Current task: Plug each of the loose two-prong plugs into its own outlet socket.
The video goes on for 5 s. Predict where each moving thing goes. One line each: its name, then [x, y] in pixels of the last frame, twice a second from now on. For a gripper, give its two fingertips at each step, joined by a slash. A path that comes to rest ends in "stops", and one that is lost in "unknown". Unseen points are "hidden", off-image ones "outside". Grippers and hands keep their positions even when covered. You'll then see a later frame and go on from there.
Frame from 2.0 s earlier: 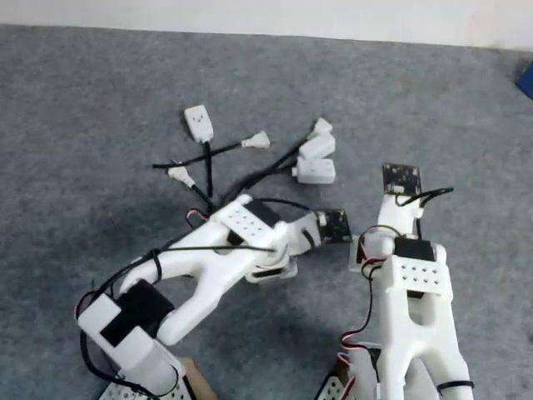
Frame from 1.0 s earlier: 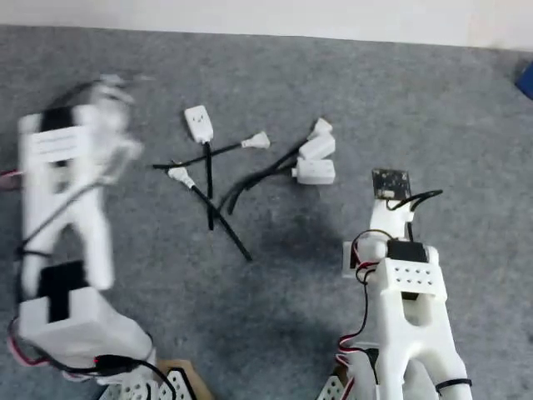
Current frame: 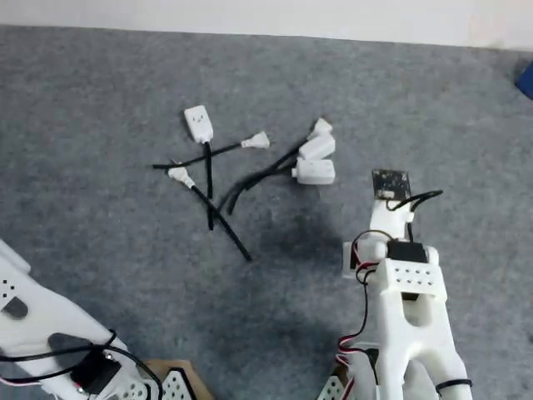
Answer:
white outlet socket with black cord: [204, 162] [204, 162] [204, 162] [204, 162] [204, 162] [204, 164] [192, 156] [172, 137] [162, 225] [178, 295] hidden
white plug with black cord: [208, 208] [208, 208] [208, 208] [208, 208] [208, 208] [208, 208] [199, 213] [181, 222] stops
white plug with black cord: [214, 152] [214, 152] [214, 152] [214, 152] [214, 152] [214, 152] [218, 159] [225, 174] stops
left gripper: outside [55, 143]/[32, 147] [137, 126]/[112, 125] [179, 115]/[152, 115] [190, 119]/[161, 120] [206, 126]/[180, 127] [203, 118]/[179, 118] [192, 96]/[169, 92] [217, 227]/[209, 207] [233, 304]/[230, 282] [223, 293]/[215, 272]
right gripper: [356, 261]/[373, 262] [356, 261]/[373, 262] [354, 263]/[371, 263] [352, 264]/[369, 264] [352, 264]/[369, 264] [352, 264]/[369, 264] [351, 265]/[367, 265] [348, 266]/[365, 266] [346, 269]/[363, 268] stops

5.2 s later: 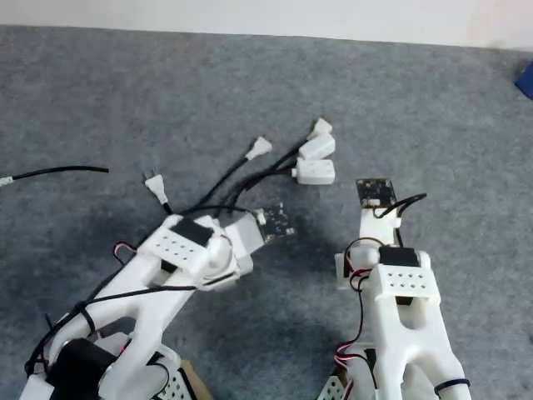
white outlet socket with black cord: hidden hidden hidden [215, 326] [215, 326] hidden [212, 323] [205, 311] [198, 299] [194, 287] [199, 289]
white plug with black cord: [177, 223] [180, 222] [182, 222] [184, 221] [184, 221] [184, 221] [183, 220] [182, 219] [181, 218] [179, 217] [170, 203]
left gripper: [223, 287]/[213, 266] [227, 292]/[214, 266] [232, 297]/[216, 266] [234, 308]/[218, 273] [236, 333]/[228, 299] [247, 343]/[244, 313] [252, 335]/[250, 312] [245, 321]/[242, 298] [238, 307]/[234, 284] [234, 294]/[228, 271] [238, 272]/[223, 254]

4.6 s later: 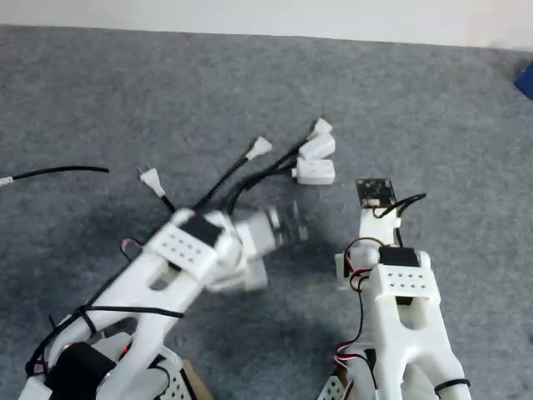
white outlet socket with black cord: [195, 284] [200, 290] [192, 288] [192, 288] [192, 287] [192, 282] [185, 270] [140, 264] [161, 277] [182, 289] [197, 300]
white plug with black cord: [178, 217] [168, 200] [168, 200] [168, 200] [168, 200] [168, 200] [166, 199] [134, 175] stops
left gripper: [235, 291]/[228, 268] [238, 267]/[222, 251] [228, 262]/[210, 248] [227, 262]/[209, 248] [228, 263]/[211, 248] [228, 259]/[212, 242] [225, 252]/[208, 235] [183, 242]/[166, 227] [206, 262]/[193, 245] [228, 282]/[220, 262] [245, 298]/[239, 275]

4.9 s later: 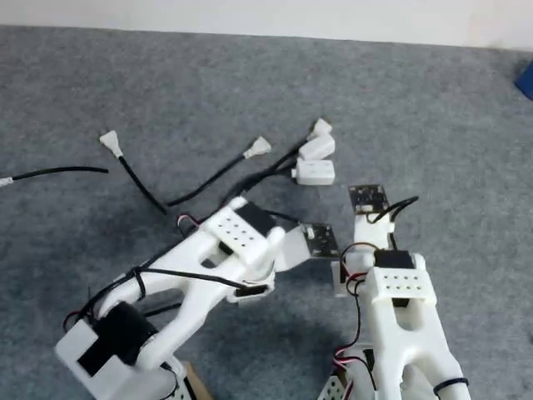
white outlet socket with black cord: [198, 299] [194, 303] [189, 306] stops
white plug with black cord: [133, 173] [133, 173] [133, 173] [133, 173] [133, 173] hidden hidden hidden [266, 248] [266, 258] [266, 264]
left gripper: [247, 298]/[242, 277] [238, 296]/[224, 269] [229, 295]/[206, 262] [155, 240]/[127, 228] [106, 192]/[77, 195] [116, 173]/[94, 175] [126, 154]/[111, 155] [190, 157]/[180, 152] [311, 245]/[306, 235] [266, 210]/[247, 195] [209, 206]/[180, 192]
right gripper: [346, 277]/[362, 276] [351, 264]/[369, 263] [357, 251]/[375, 249] [339, 254]/[357, 250] [324, 258]/[342, 254] [324, 261]/[341, 256] [323, 263]/[340, 258] [361, 260]/[377, 261] [483, 298]/[493, 312] [418, 277]/[435, 285] [350, 275]/[367, 266]

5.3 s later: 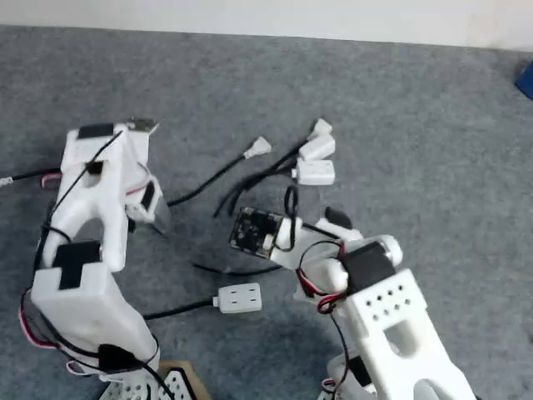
white plug with black cord: [266, 264] [266, 264] [269, 269] [273, 279] [277, 284] [277, 286] [278, 286] [278, 277] [283, 219] [274, 148] [258, 153]
left gripper: [165, 233]/[133, 223] [169, 249]/[135, 241] [170, 251]/[135, 242] [170, 251]/[135, 242] [169, 251]/[135, 242] [169, 251]/[135, 242] [169, 252]/[135, 242] [169, 251]/[135, 242] [172, 242]/[139, 233] [173, 208]/[145, 203] [209, 228]/[189, 229]
right gripper: [305, 290]/[318, 262] [307, 281]/[308, 249] [311, 278]/[308, 256] [316, 282]/[314, 270] [321, 289]/[320, 279] [321, 293]/[322, 283] [321, 294]/[322, 284] [319, 289]/[321, 279] [311, 253]/[318, 246] [283, 207]/[293, 205] [258, 218]/[269, 217]

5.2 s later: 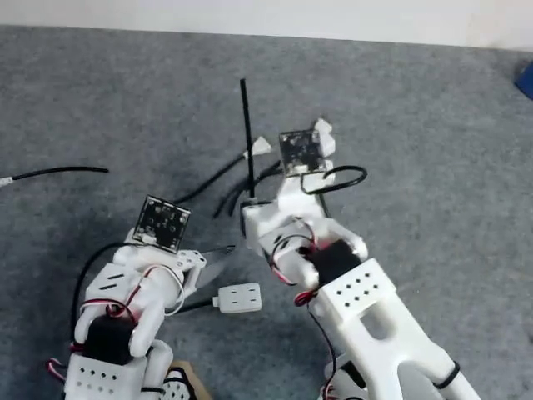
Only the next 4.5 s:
white plug with black cord: [251, 167] [251, 183] [251, 199] [258, 210] [271, 214] [258, 200] [250, 208] [243, 216] [235, 223] [232, 228]
left gripper: [234, 248]/[219, 250] [237, 251]/[224, 254] [240, 254]/[229, 257] [244, 256]/[234, 259] [238, 246]/[228, 249] [238, 246]/[228, 249] [222, 236]/[213, 240] [207, 226]/[198, 230] [191, 217]/[183, 221] [190, 215]/[182, 219]
right gripper: [251, 232]/[261, 230] [248, 240]/[259, 238] [246, 248]/[257, 245] [251, 256]/[261, 252] [268, 259]/[279, 255] [249, 238]/[260, 234] [251, 247]/[261, 242] [252, 256]/[262, 251] [254, 265]/[263, 259] [249, 269]/[258, 263]

